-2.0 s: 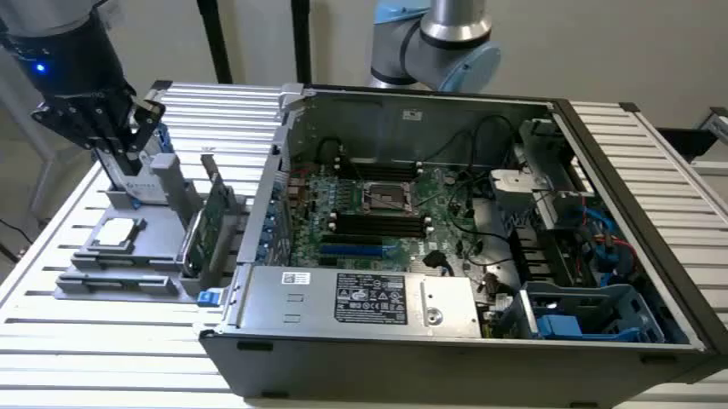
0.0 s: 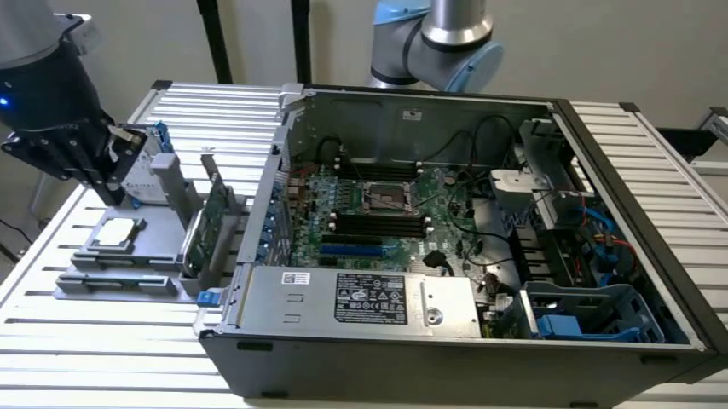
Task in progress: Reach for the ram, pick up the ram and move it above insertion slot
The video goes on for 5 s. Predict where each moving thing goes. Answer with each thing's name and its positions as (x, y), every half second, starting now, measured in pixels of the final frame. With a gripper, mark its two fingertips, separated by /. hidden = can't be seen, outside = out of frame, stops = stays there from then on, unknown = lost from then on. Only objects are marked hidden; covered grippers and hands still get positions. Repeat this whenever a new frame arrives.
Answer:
black robot gripper: (111, 206)/(118, 203) (96, 216)/(104, 214) (80, 222)/(88, 219) stops

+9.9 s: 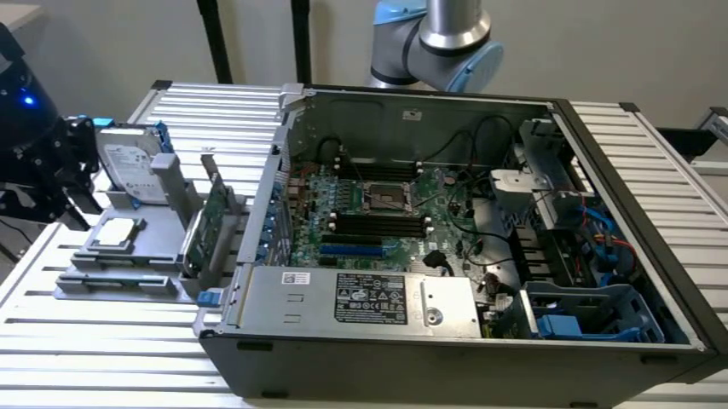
black robot gripper: (86, 229)/(100, 212) (88, 236)/(103, 216) (90, 241)/(106, 220) (91, 246)/(107, 225) (93, 251)/(108, 230) (95, 256)/(109, 235) (98, 260)/(112, 239) (102, 264)/(114, 244) (105, 268)/(117, 248) (108, 273)/(119, 253) (111, 278)/(121, 258)

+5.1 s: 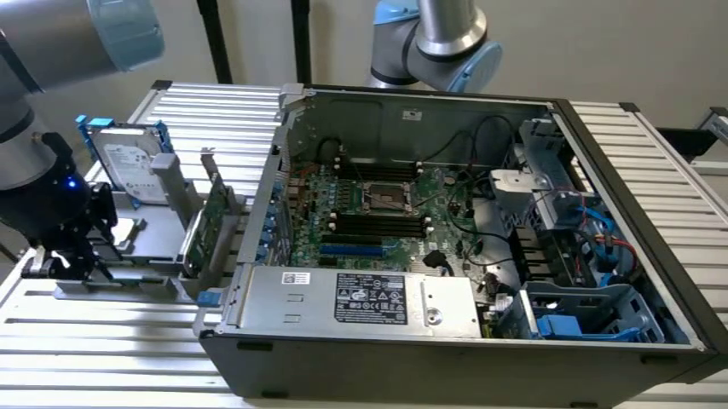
black robot gripper: (111, 279)/(122, 259) (114, 284)/(123, 264) (116, 287)/(124, 267) (117, 289)/(125, 269) (119, 290)/(127, 270) (121, 291)/(129, 270) (121, 290)/(129, 270) (122, 289)/(129, 270) stops

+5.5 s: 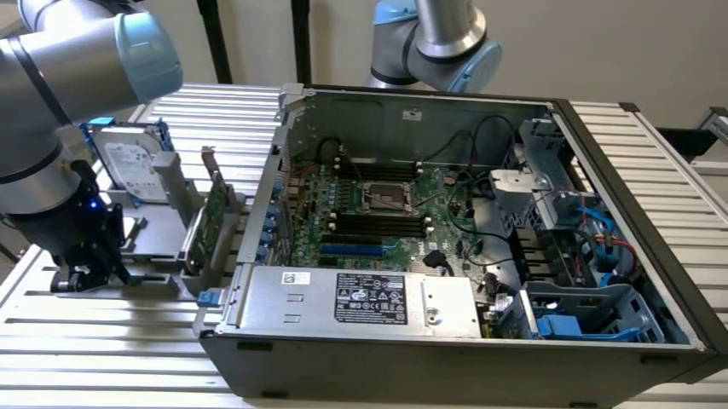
green RAM stick: (117, 281) (118, 281) (119, 281) (119, 281) (119, 281) (118, 279) (115, 276) (111, 270) (107, 263) (103, 253) (104, 243)
black robot gripper: (126, 283)/(129, 277) (127, 283)/(130, 277) (128, 283)/(130, 277) (129, 283)/(131, 277) (129, 283)/(131, 277) (127, 281)/(129, 276) (125, 278)/(127, 272) (121, 272)/(123, 267) (116, 265)/(118, 260) (111, 256)/(113, 251) (112, 245)/(114, 240)

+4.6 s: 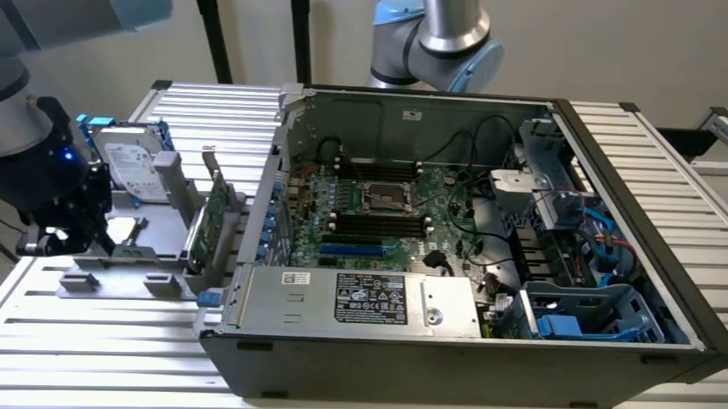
green RAM stick: (102, 251) (104, 241) (109, 228) (119, 215) (131, 200) (142, 187) (156, 178) (170, 170) (192, 166) (216, 164) (241, 162)
black robot gripper: (110, 254)/(113, 249) (112, 243)/(114, 237) (117, 231)/(119, 226) (129, 218)/(131, 212) (142, 203)/(144, 198) (155, 190)/(158, 185) (169, 181)/(172, 176) (184, 172)/(186, 167) (206, 169)/(208, 163) (229, 167)/(231, 162) (253, 165)/(255, 160)

